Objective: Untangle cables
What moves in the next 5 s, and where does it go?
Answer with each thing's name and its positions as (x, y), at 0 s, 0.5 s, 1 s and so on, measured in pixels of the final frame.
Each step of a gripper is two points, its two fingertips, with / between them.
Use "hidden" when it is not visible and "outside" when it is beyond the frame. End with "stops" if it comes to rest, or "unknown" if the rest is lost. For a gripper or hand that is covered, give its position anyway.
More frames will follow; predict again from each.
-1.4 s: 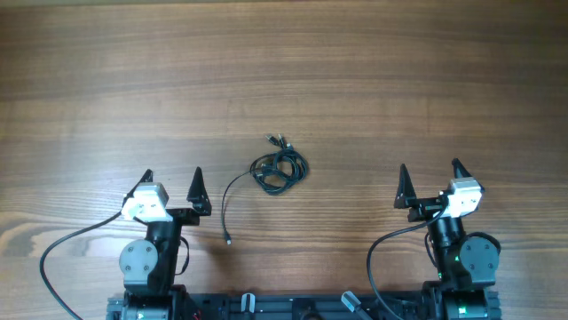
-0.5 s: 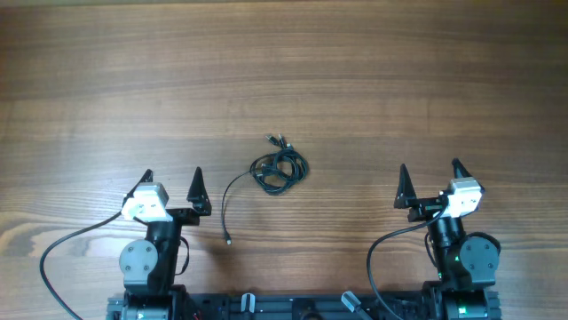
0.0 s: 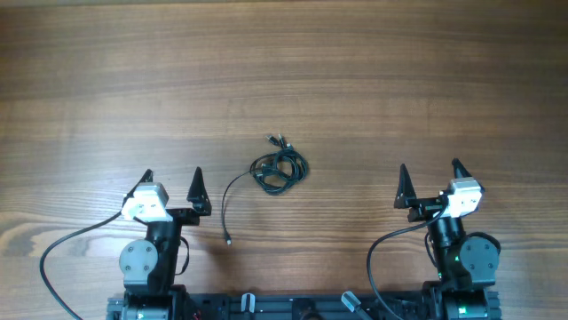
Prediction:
robot's left gripper: (152, 171)/(198, 168) (152, 171)/(198, 168) (152, 171)/(198, 168) (152, 171)/(198, 168) (160, 169)/(205, 170) (168, 154)/(213, 156) (187, 127)/(233, 135) (229, 131)/(269, 147) (249, 135)/(285, 151) (249, 146)/(283, 160) (249, 149)/(283, 163)

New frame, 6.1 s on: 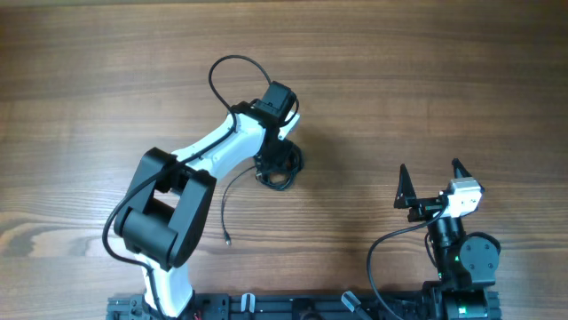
tangled black cable bundle: (274, 168) (293, 132) (294, 133) (301, 134) (328, 138) (339, 129) (348, 125) (358, 131) (355, 129) stops
robot's left gripper: (273, 156)/(273, 156) (290, 117)/(291, 117) (290, 118)/(291, 119) (298, 119)/(298, 120) (331, 128)/(331, 128) (333, 103)/(333, 103) (351, 117)/(351, 117) (364, 127)/(364, 127) (348, 112)/(348, 112) (345, 116)/(345, 116) (352, 121)/(352, 121)
robot's right gripper: (404, 166)/(452, 160) (404, 166)/(452, 160) (396, 167)/(436, 162) (392, 164)/(430, 163) (356, 164)/(381, 138) (354, 178)/(367, 152) (352, 185)/(365, 152) (352, 185)/(365, 151) (355, 171)/(374, 146) (353, 186)/(366, 148) (353, 185)/(365, 150)

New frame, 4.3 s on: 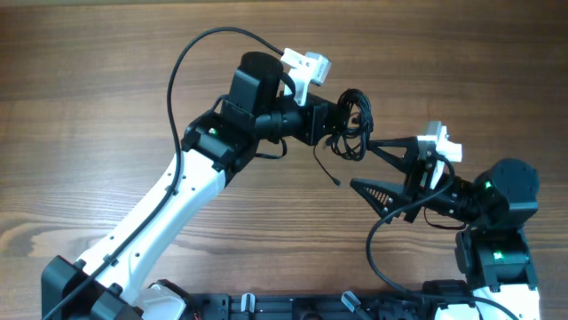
tangled black cable bundle: (349, 126) (351, 132) (357, 130) (363, 128) (362, 130) (366, 138) (364, 132) (359, 118) (353, 102) (348, 87) (346, 78)
robot's left gripper: (346, 113)/(346, 113) (350, 120)/(350, 120) (361, 122)/(361, 122) (371, 119)/(371, 119) (358, 113)/(358, 113) (370, 127)/(371, 127) (367, 118)/(367, 119) (352, 88)/(352, 88) (344, 66)/(344, 66) (333, 56)/(333, 56) (344, 57)/(344, 57)
robot's right gripper: (353, 181)/(368, 146) (353, 187)/(365, 149) (353, 180)/(367, 147) (355, 166)/(360, 156) (354, 172)/(357, 161) (355, 173)/(358, 158) (355, 175)/(355, 173) (355, 184)/(355, 183) (353, 185)/(353, 167) (352, 155)/(368, 128) (367, 147)/(399, 120)

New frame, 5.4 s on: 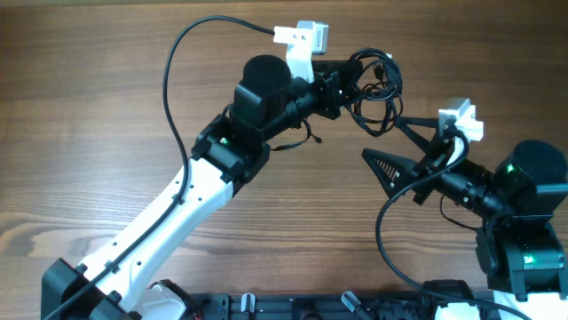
tangled black cable bundle: (372, 92) (375, 93) (378, 94) (380, 94) (379, 94) (377, 95) (385, 97) (387, 101) (384, 105) (373, 106) (364, 100)
robot's left gripper: (360, 66)/(360, 66) (368, 74)/(368, 74) (369, 77)/(369, 78) (369, 77)/(369, 77) (366, 75)/(366, 75) (364, 72)/(364, 72) (373, 78)/(373, 78) (381, 88)/(381, 88) (371, 81)/(372, 81) (370, 81)/(370, 81) (361, 62)/(361, 62)
robot's right gripper: (365, 151)/(396, 122) (365, 148)/(395, 120) (367, 145)/(399, 120) (369, 142)/(403, 119) (373, 136)/(408, 119) (364, 153)/(394, 131) (364, 154)/(394, 131) (370, 140)/(405, 117) (385, 130)/(385, 130) (366, 159)/(366, 158) (363, 170)/(363, 170)

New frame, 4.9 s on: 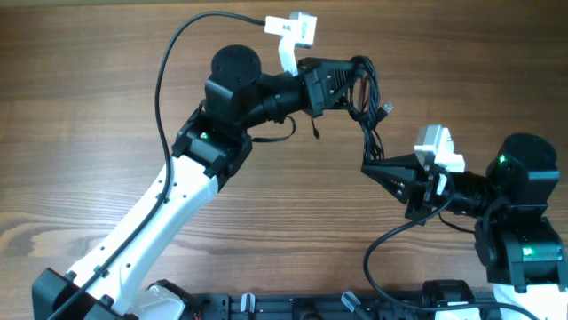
tangled black cable bundle: (364, 101) (362, 93) (361, 87) (349, 78) (345, 71) (349, 74) (364, 79) (360, 76) (368, 84) (373, 84) (377, 81)
robot's left gripper: (360, 65)/(361, 66) (361, 51)/(361, 51) (355, 40)/(355, 41) (340, 25)/(340, 25) (330, 16)/(330, 16) (335, 31)/(336, 31) (354, 40)/(354, 40) (346, 37)/(346, 37) (359, 46)/(359, 46) (365, 51)/(365, 51) (342, 32)/(342, 32)
robot's right gripper: (363, 168)/(363, 168) (365, 171)/(365, 171) (362, 163)/(362, 162) (358, 172)/(358, 172) (353, 182)/(366, 149) (355, 173)/(369, 140) (357, 167)/(371, 132) (358, 158)/(376, 126) (357, 165)/(370, 131) (358, 161)/(373, 126) (357, 158)/(376, 128)

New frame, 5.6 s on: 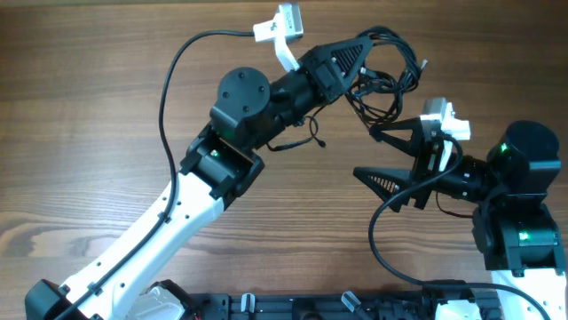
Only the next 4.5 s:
tangled black cable bundle: (382, 78) (380, 73) (374, 75) (399, 98) (373, 90) (347, 81) (334, 82) (352, 98) (370, 107) (347, 95)
robot's left gripper: (369, 43)/(369, 43) (362, 42)/(362, 42) (347, 40)/(347, 40) (385, 70)/(385, 70) (339, 38)/(340, 38) (319, 30)/(319, 30) (316, 27)/(316, 27) (350, 44)/(350, 44) (381, 62)/(381, 62) (292, 27)/(293, 27)
robot's right gripper: (356, 170)/(370, 131) (359, 153)/(377, 124) (386, 131)/(422, 115) (406, 118)/(406, 118) (378, 145)/(379, 145) (370, 163)/(371, 163) (367, 170)/(389, 141) (367, 162)/(403, 129) (377, 144)/(378, 142) (376, 154)/(376, 154)

